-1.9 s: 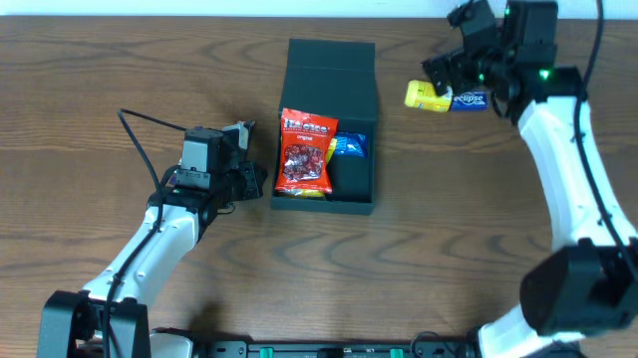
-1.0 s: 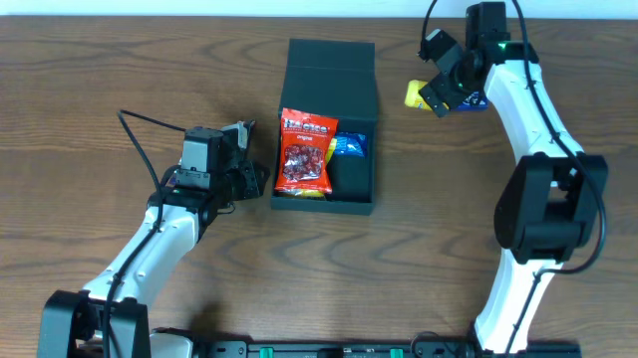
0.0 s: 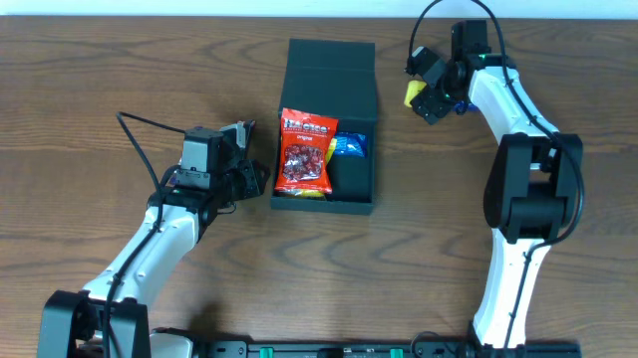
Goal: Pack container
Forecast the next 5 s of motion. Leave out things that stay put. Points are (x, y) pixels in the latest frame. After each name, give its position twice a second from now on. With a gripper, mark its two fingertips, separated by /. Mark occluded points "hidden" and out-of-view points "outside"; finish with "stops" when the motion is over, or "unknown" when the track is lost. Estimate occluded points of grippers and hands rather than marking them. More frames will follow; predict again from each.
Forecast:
yellow candy bottle: (428, 95) (426, 95) (420, 93) (400, 88) (348, 138) (343, 158) (342, 163) (351, 172) (355, 176) stops
robot's right gripper: (417, 110)/(442, 85) (420, 107)/(436, 92) (411, 108)/(428, 97) (383, 93)/(406, 89) (335, 129)/(360, 136) (334, 153)/(358, 159) (331, 158)/(355, 164) (327, 160)/(362, 166) (332, 159)/(367, 161) (454, 78)/(484, 110) (468, 38)/(490, 83)

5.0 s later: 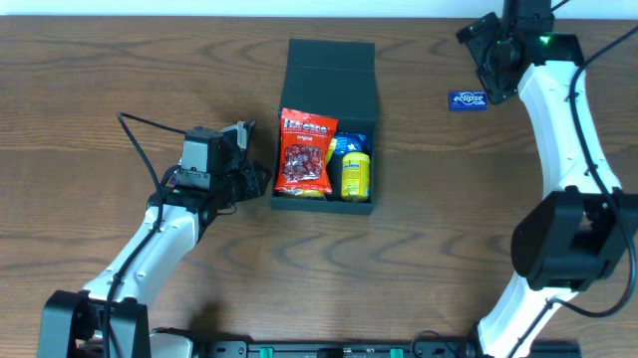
blue Eclipse mint tin: (468, 100) (468, 100) (468, 100) (468, 100) (468, 100) (468, 100) (468, 100) (468, 100) (467, 100) (463, 91) (423, 84)
robot's right gripper: (468, 38)/(490, 83) (477, 54)/(487, 94) (466, 66)/(476, 103) (458, 84)/(468, 116) (462, 87)/(470, 115) (467, 87)/(473, 113) (466, 88)/(473, 112) (462, 91)/(468, 112) (461, 96)/(465, 111) (463, 91)/(470, 105) (402, 65)/(418, 71)

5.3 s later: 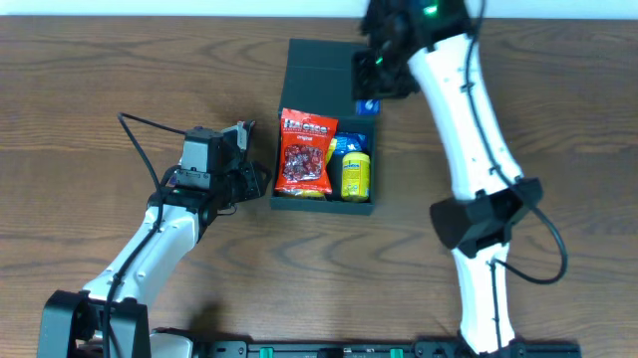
blue Eclipse mint tin: (369, 95) (358, 126) (346, 157) (344, 172) (344, 170) (339, 170) stops
robot's left gripper: (259, 175)/(269, 173) (259, 175)/(269, 173) (259, 175)/(269, 173) (259, 175)/(269, 173) (259, 175)/(269, 173) (259, 175)/(269, 173) (259, 175)/(269, 173) (259, 175)/(270, 173) (256, 169)/(268, 167) (239, 152)/(253, 151) (218, 142)/(237, 142)
robot's right gripper: (357, 99)/(375, 98) (347, 144)/(364, 139) (343, 160)/(361, 158) (342, 181)/(359, 180) (336, 172)/(353, 171) (331, 170)/(365, 166) (335, 171)/(374, 167) (381, 133)/(414, 132) (384, 73)/(418, 70) (388, 96)/(421, 90) (411, 82)/(453, 77)

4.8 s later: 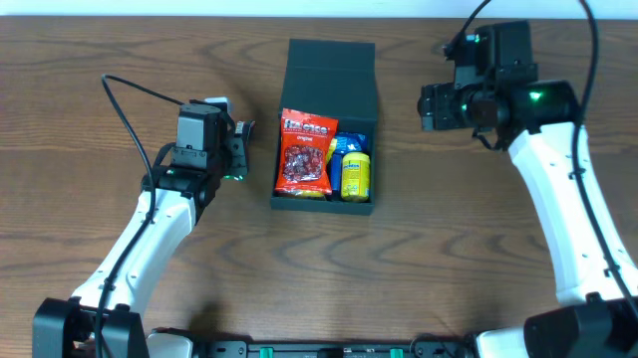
robot's left gripper: (223, 143)/(240, 143) (220, 142)/(242, 144) (225, 143)/(247, 150) (226, 148)/(248, 155) (230, 151)/(247, 156) (235, 153)/(243, 155) (233, 127)/(241, 129) (258, 115)/(267, 115) (332, 153)/(341, 154) (335, 170)/(351, 171) (326, 144)/(364, 152)
robot's right gripper: (418, 107)/(458, 103) (407, 68)/(453, 63) (404, 68)/(448, 65) (404, 68)/(448, 65) (404, 70)/(448, 66) (404, 69)/(448, 66) (410, 67)/(454, 67) (472, 67)/(515, 81) (490, 71)/(534, 87) stops

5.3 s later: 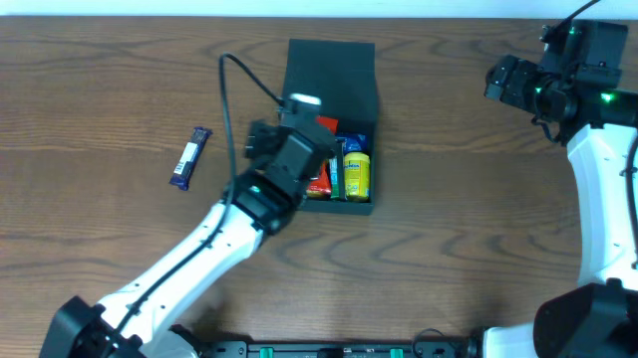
dark blue chocolate bar: (190, 158) hidden hidden (193, 158) (193, 159) (193, 159) (195, 160) (195, 159) (202, 126) hidden hidden
robot's left gripper: (252, 122)/(294, 130) (147, 142)/(193, 142) (162, 149)/(202, 158) (171, 148)/(205, 158) (176, 151)/(205, 158) (184, 152)/(203, 157) (188, 156)/(199, 159) (190, 155)/(198, 157) (190, 121)/(197, 122) (317, 107)/(323, 109) (354, 151)/(359, 151)
robot's right gripper: (489, 75)/(534, 91) (488, 78)/(533, 94) (487, 81)/(532, 97) (487, 81)/(532, 98) (487, 79)/(533, 96) (486, 79)/(533, 96) (486, 79)/(533, 96) (486, 79)/(533, 96) (489, 79)/(536, 96) (515, 82)/(562, 103) (523, 88)/(571, 111)

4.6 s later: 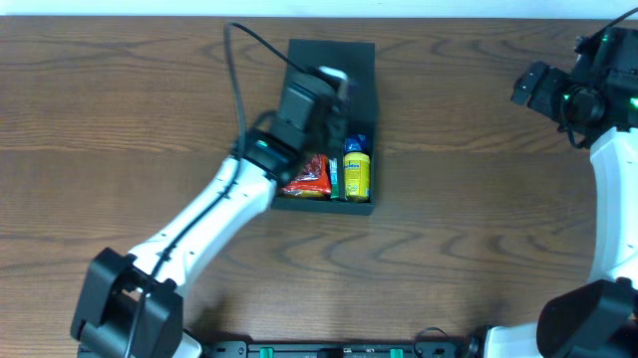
robot's left gripper: (339, 120)/(344, 122) (354, 153)/(359, 153) (346, 141)/(380, 141) (295, 83)/(296, 83) (215, 72)/(215, 72) (231, 54)/(232, 54) (278, 64)/(279, 64) (277, 84)/(277, 84) (277, 86)/(278, 86) (285, 88)/(286, 88) (286, 88)/(286, 88)
robot's right gripper: (519, 83)/(566, 106) (523, 88)/(571, 111) (523, 88)/(571, 111) (508, 89)/(546, 109) (478, 93)/(478, 93) (406, 90)/(406, 90) (401, 99)/(401, 99) (389, 102)/(389, 102) (380, 104)/(380, 104) stops

